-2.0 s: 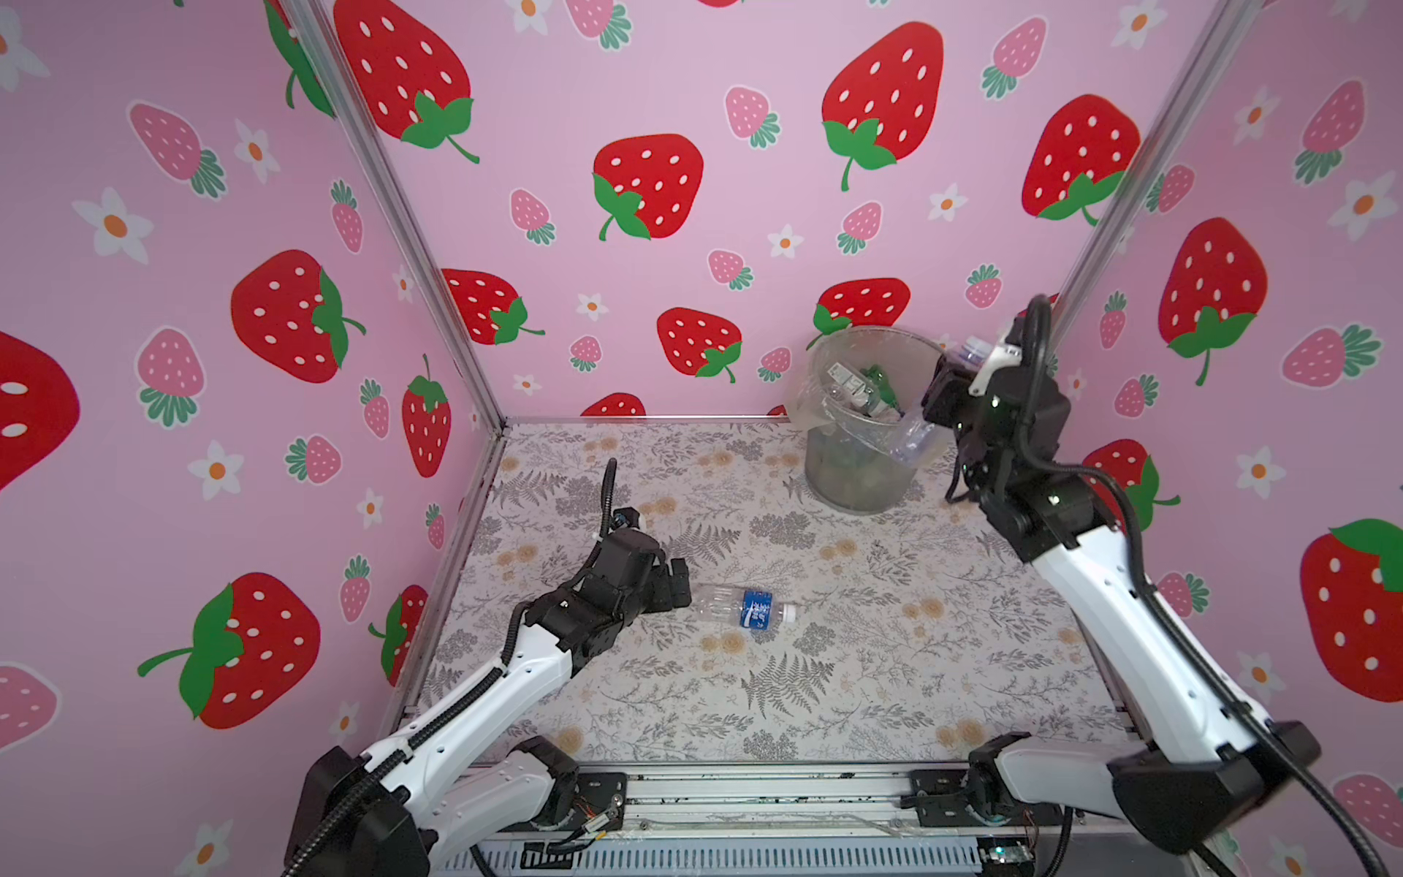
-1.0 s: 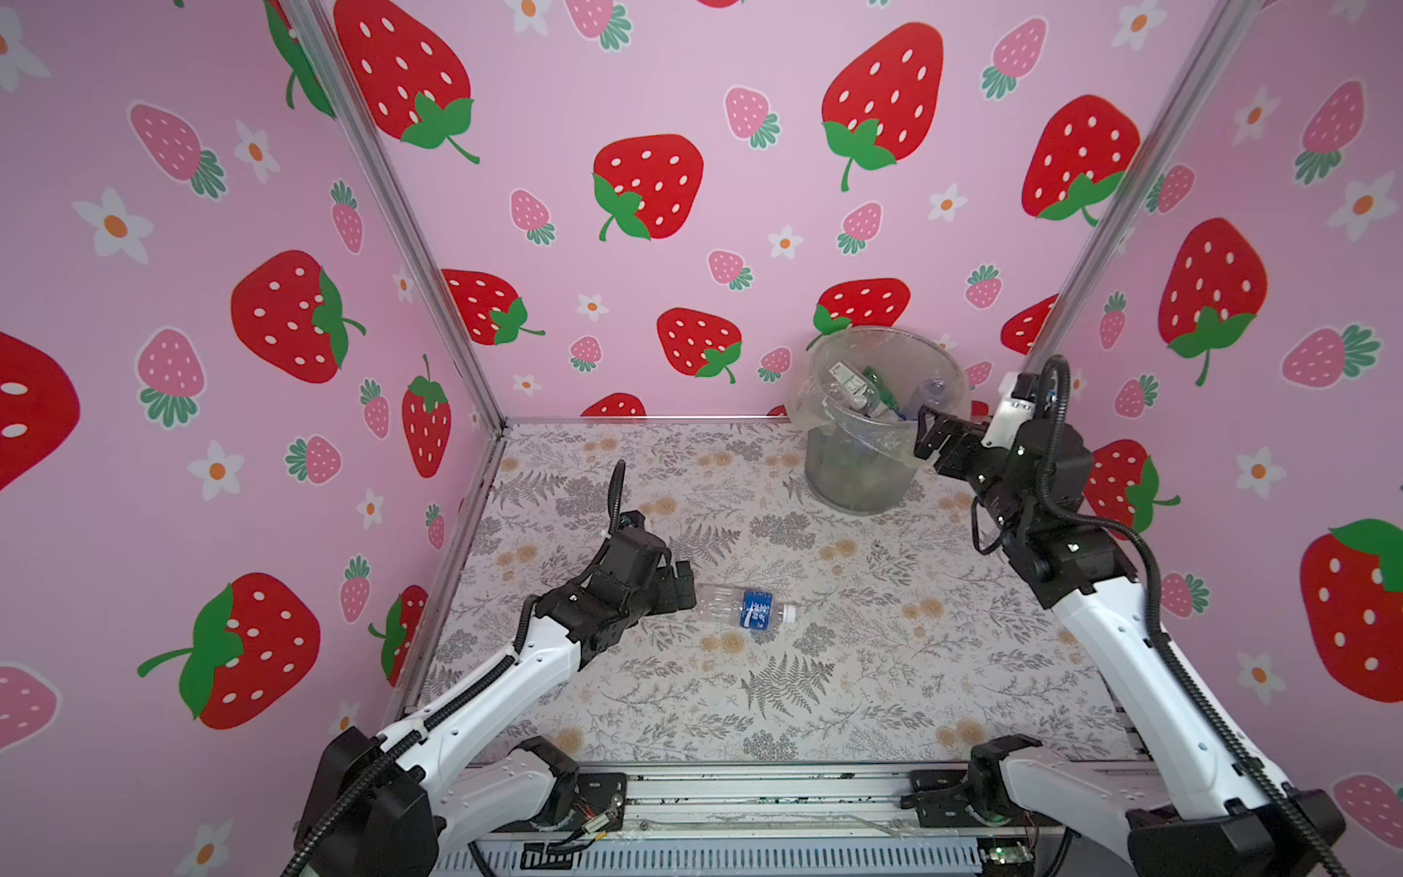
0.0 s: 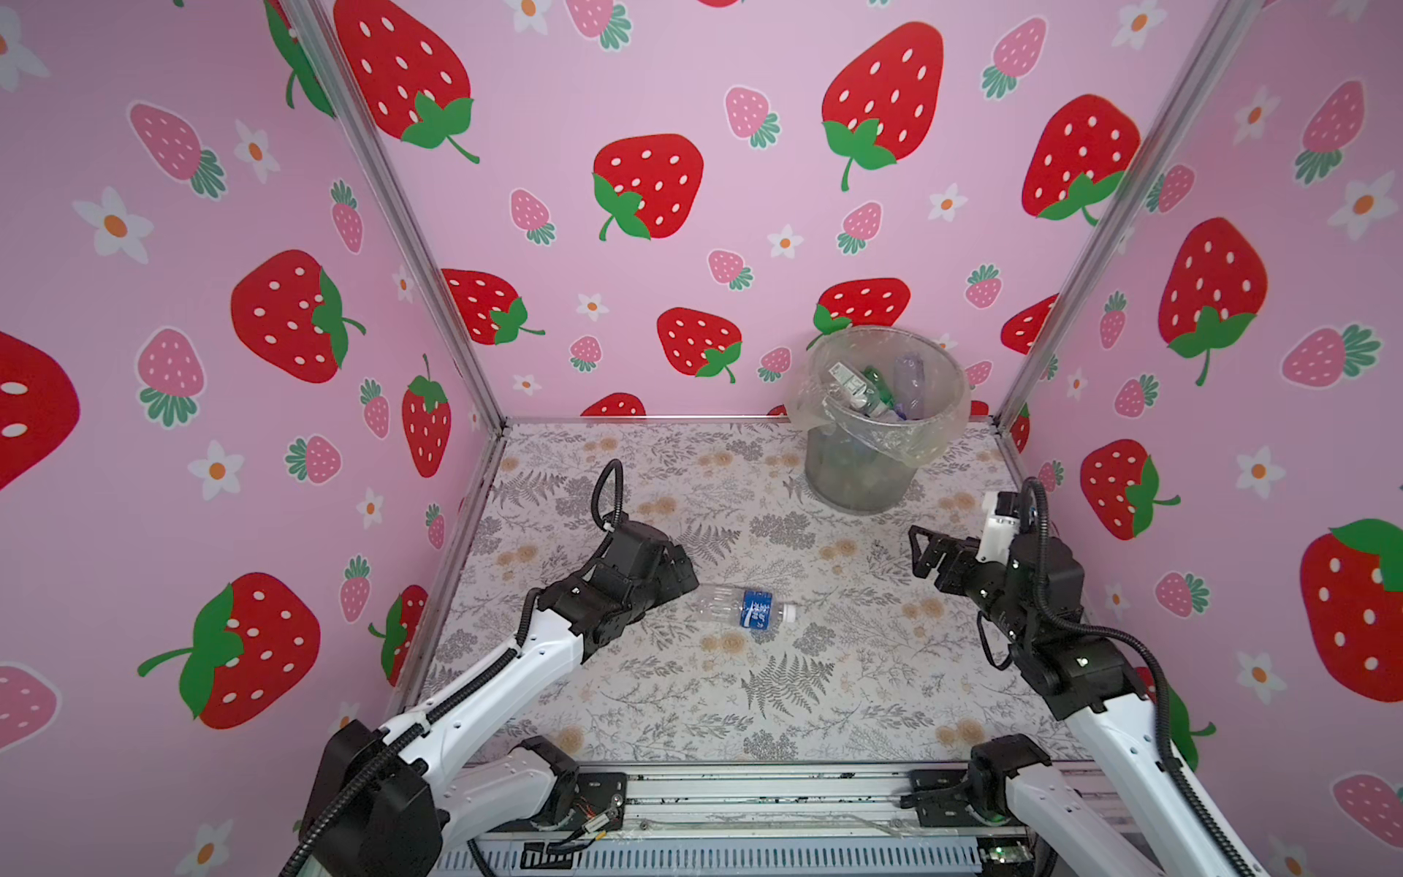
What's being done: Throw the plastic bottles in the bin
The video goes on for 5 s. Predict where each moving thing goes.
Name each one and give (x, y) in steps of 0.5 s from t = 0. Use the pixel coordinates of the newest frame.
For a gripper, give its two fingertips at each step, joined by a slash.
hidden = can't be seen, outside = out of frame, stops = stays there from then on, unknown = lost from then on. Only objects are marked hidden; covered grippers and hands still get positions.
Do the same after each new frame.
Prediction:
clear bottle with blue label: (743, 607) (743, 607) (743, 607) (743, 608) (741, 614) (737, 614) (734, 605) (732, 586) (730, 558) (739, 528) (753, 488)
robot's left gripper: (640, 586)/(690, 564) (651, 578)/(698, 543) (685, 597)/(728, 559) (706, 621)/(747, 584) (714, 622)/(750, 590) (712, 614)/(741, 590) (716, 599)/(743, 581) (718, 579)/(747, 563) (705, 552)/(736, 537) (722, 507)/(754, 497) (733, 468)/(766, 460)
robot's right gripper: (912, 529)/(965, 541) (927, 542)/(981, 554) (930, 551)/(985, 563) (929, 551)/(984, 563) (929, 551)/(984, 564) (927, 551)/(982, 564) (919, 555)/(974, 568) (905, 565)/(957, 580) (896, 570)/(946, 585) stops

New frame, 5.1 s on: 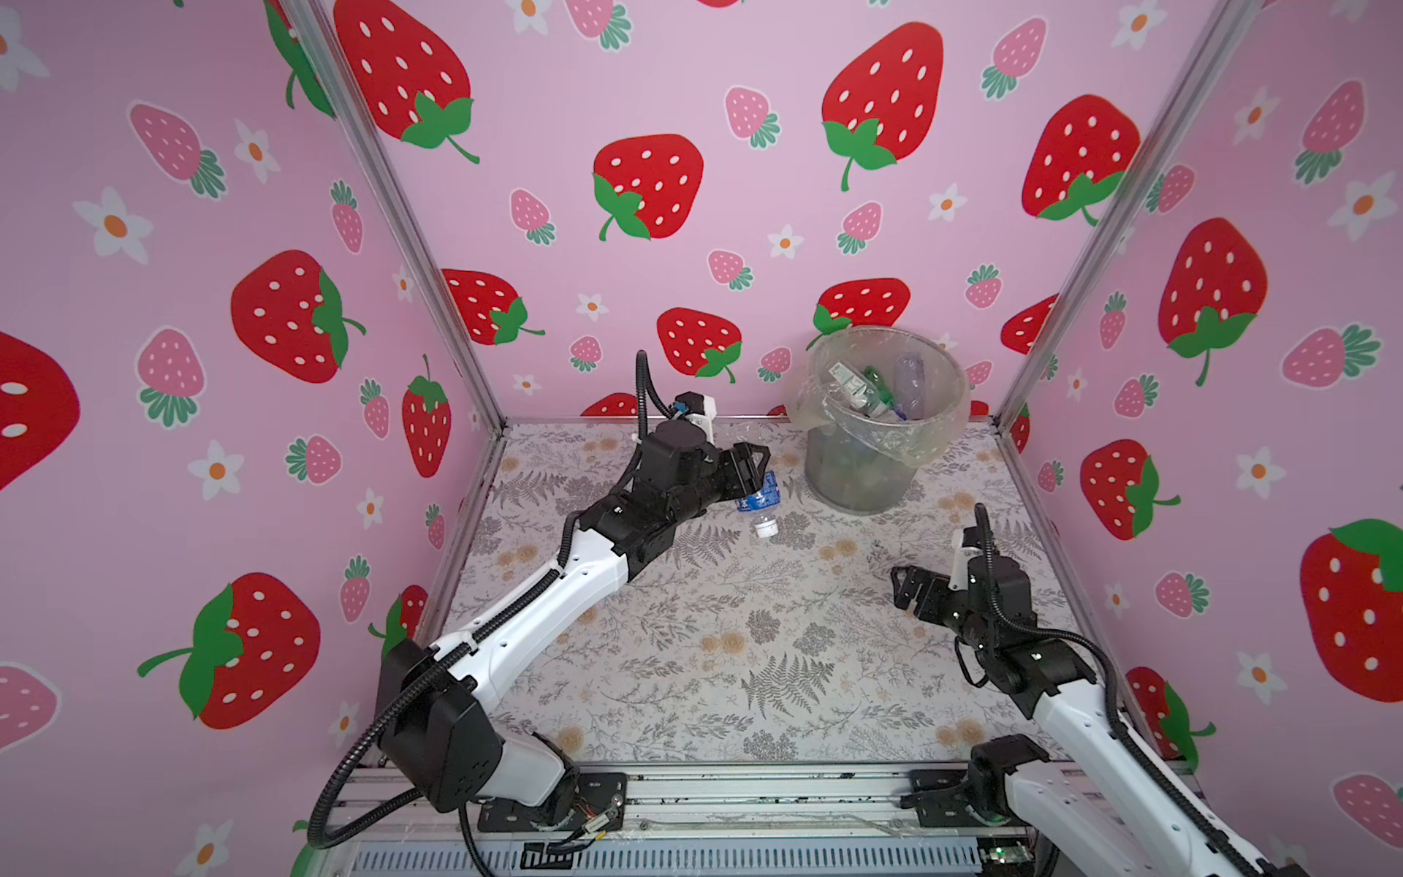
clear bottle with blue label: (756, 480) (776, 455) (828, 372) (876, 373) (903, 388) stops
robot's left gripper: (737, 459)/(769, 452) (764, 419)/(795, 419) (805, 358)/(837, 357) (846, 364)/(895, 362) (794, 281)/(857, 280) (740, 381)/(800, 387) (654, 466)/(714, 472) (584, 506)/(643, 510) (546, 545)/(601, 539) (547, 555)/(600, 546) (561, 542)/(612, 539)
robot's right gripper: (894, 571)/(943, 585) (894, 571)/(943, 586) (893, 574)/(942, 590) (905, 580)/(953, 598) (898, 588)/(947, 606) (900, 582)/(948, 600) (918, 562)/(971, 584) (952, 555)/(1011, 579) (967, 555)/(1026, 583) (969, 550)/(1029, 579) (955, 545)/(1016, 565)

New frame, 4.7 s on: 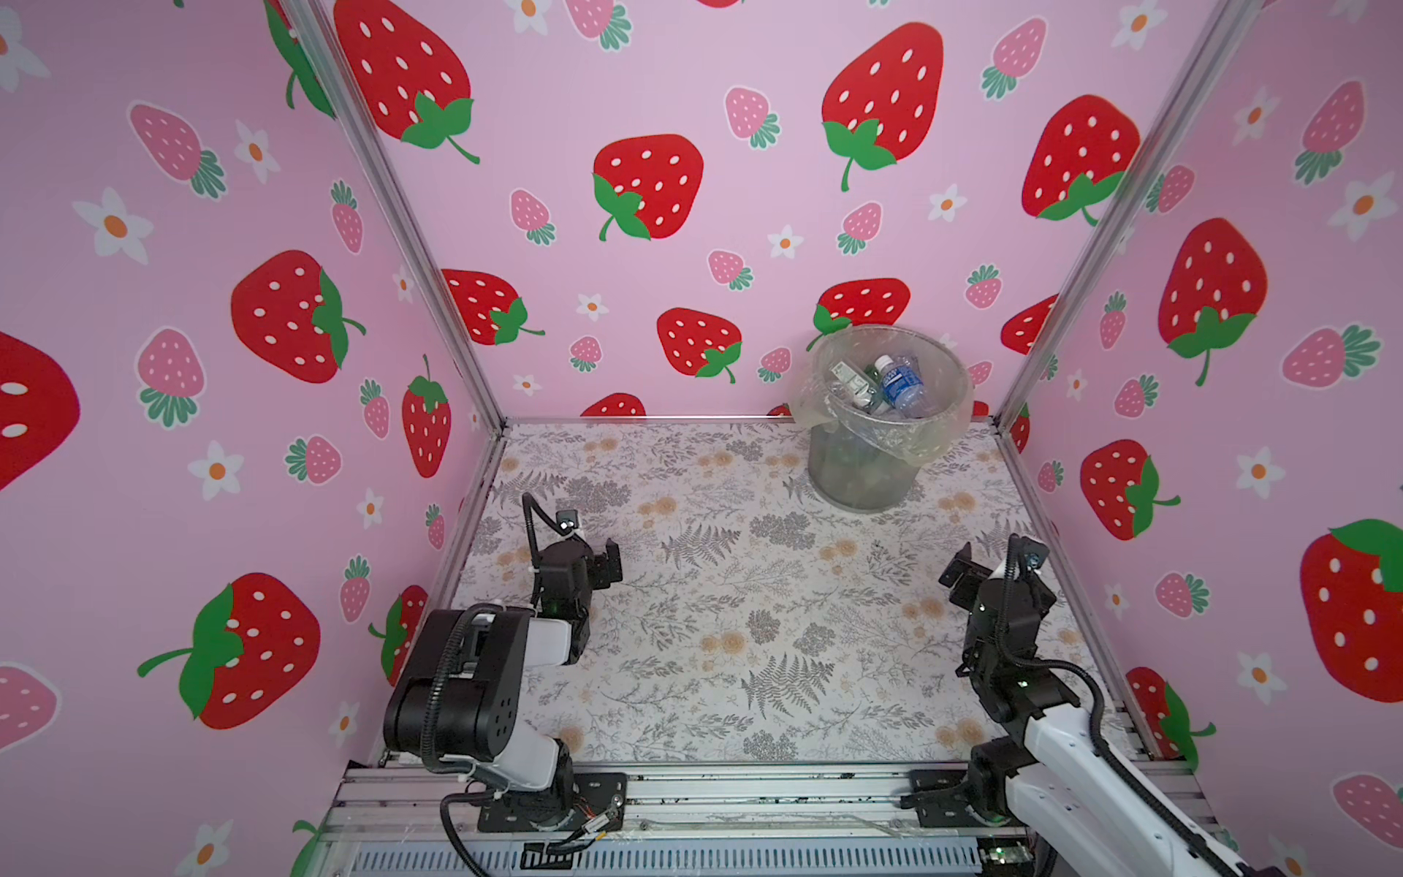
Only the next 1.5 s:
robot's right gripper: (968, 546)/(1028, 573) (950, 545)/(1009, 563) (948, 529)/(1007, 546) (933, 528)/(990, 535)

